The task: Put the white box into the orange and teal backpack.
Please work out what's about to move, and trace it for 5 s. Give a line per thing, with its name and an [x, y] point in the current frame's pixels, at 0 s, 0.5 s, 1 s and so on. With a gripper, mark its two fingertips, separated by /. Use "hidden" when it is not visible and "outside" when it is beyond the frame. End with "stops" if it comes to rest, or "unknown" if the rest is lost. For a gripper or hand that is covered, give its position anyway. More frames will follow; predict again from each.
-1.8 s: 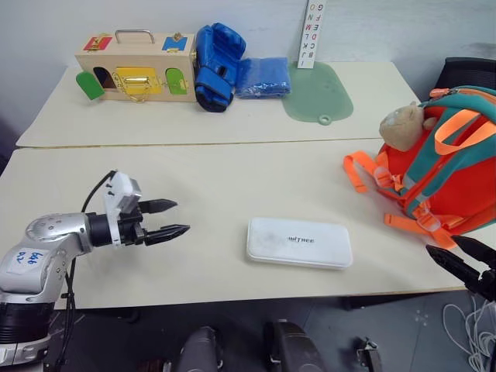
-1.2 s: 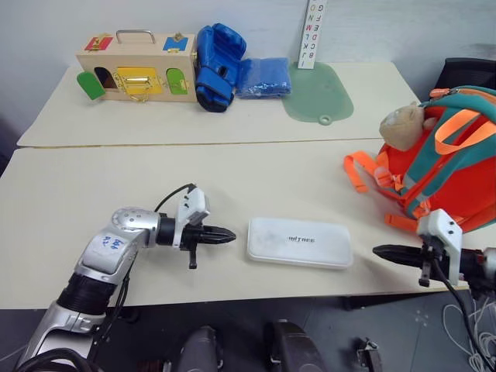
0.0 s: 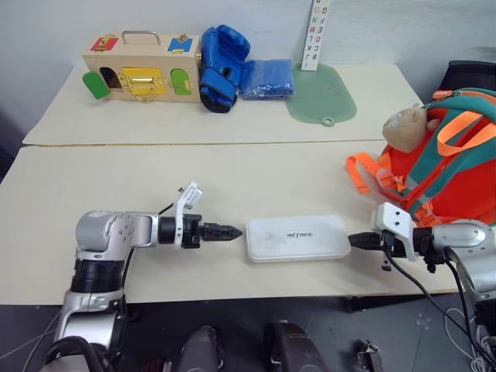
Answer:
white box: [298, 239] [294, 239] [295, 240] [289, 239] [282, 235] [277, 229] [268, 223] [266, 221] [265, 224] [270, 224] [270, 219]
left gripper: [243, 232]/[236, 236] [266, 228]/[254, 233] [266, 226]/[255, 232] [253, 235]/[245, 239] [260, 232]/[251, 237] [265, 228]/[256, 233] [261, 223]/[253, 228] [237, 215]/[228, 222] [212, 210]/[203, 215] [249, 208]/[239, 214] [260, 215]/[250, 219]
right gripper: [347, 238]/[350, 241] [342, 237]/[345, 241] [344, 239]/[347, 242] [339, 243]/[342, 244] [332, 244]/[335, 246] [327, 246]/[329, 248] [324, 241]/[327, 242] [322, 239]/[325, 241] [322, 236]/[325, 239] [319, 232]/[321, 235] [317, 233]/[319, 236]

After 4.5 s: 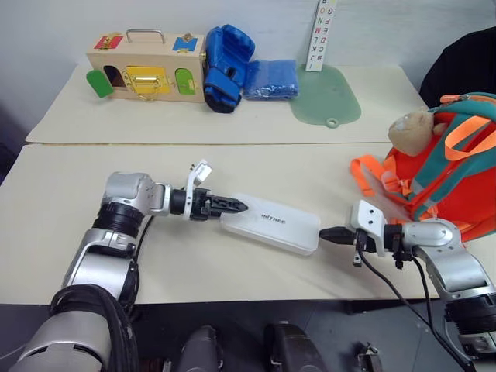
white box: [270, 224] [270, 219] [260, 211] [264, 162] [255, 156] [219, 150] [211, 106] [255, 110] [246, 133] [268, 149] hidden
orange and teal backpack: [448, 165] [448, 165] [448, 165] [448, 165] [443, 157] [434, 153] [369, 164] [362, 174] [363, 171] [382, 179] [377, 182]
beige plush keychain: [403, 128] [403, 128] [403, 128] [403, 128] [401, 122] [392, 120] [299, 156] [292, 174] [293, 178] [307, 169] [300, 177]
left gripper: [249, 208]/[239, 214] [260, 215]/[250, 219] [247, 206]/[243, 211] [248, 165]/[242, 172] [242, 158]/[236, 166] [212, 153]/[208, 160] [203, 112]/[198, 121] [236, 122]/[229, 129] [228, 145]/[224, 148] [251, 156]/[247, 158] [288, 165]/[284, 165]
right gripper: [319, 232]/[321, 235] [317, 233]/[319, 236] [316, 232]/[319, 235] [428, 218]/[464, 206] [398, 157]/[438, 151] [371, 160]/[415, 150] [329, 202]/[364, 175] [332, 222]/[364, 191] [332, 219]/[364, 189] [326, 224]/[360, 194] [322, 229]/[355, 198]

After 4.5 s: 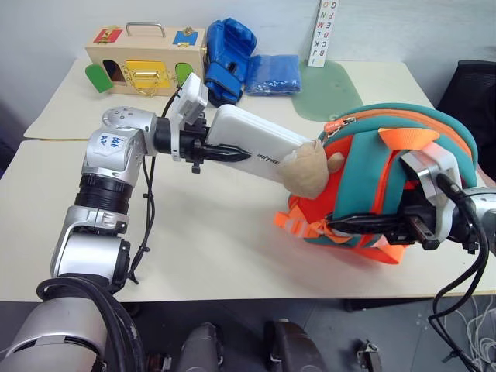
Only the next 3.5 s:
orange and teal backpack: [382, 179] [377, 182] [372, 184] [338, 182] [341, 178] [337, 178] [332, 178] [327, 175]
beige plush keychain: [307, 169] [300, 177] [292, 185] [253, 194] [250, 172] [237, 164] [216, 175] [236, 217]
left gripper: [251, 156]/[247, 158] [288, 165]/[284, 165] [324, 174]/[321, 172] [262, 186]/[265, 156] [267, 178]/[259, 139] [261, 188]/[256, 162] [236, 195]/[232, 176] [250, 232]/[248, 216]
right gripper: [326, 224]/[360, 194] [322, 229]/[355, 198] [318, 233]/[349, 202] [312, 233]/[341, 203] [304, 227]/[333, 199] [305, 225]/[335, 198] [313, 223]/[341, 198] [317, 217]/[345, 195]

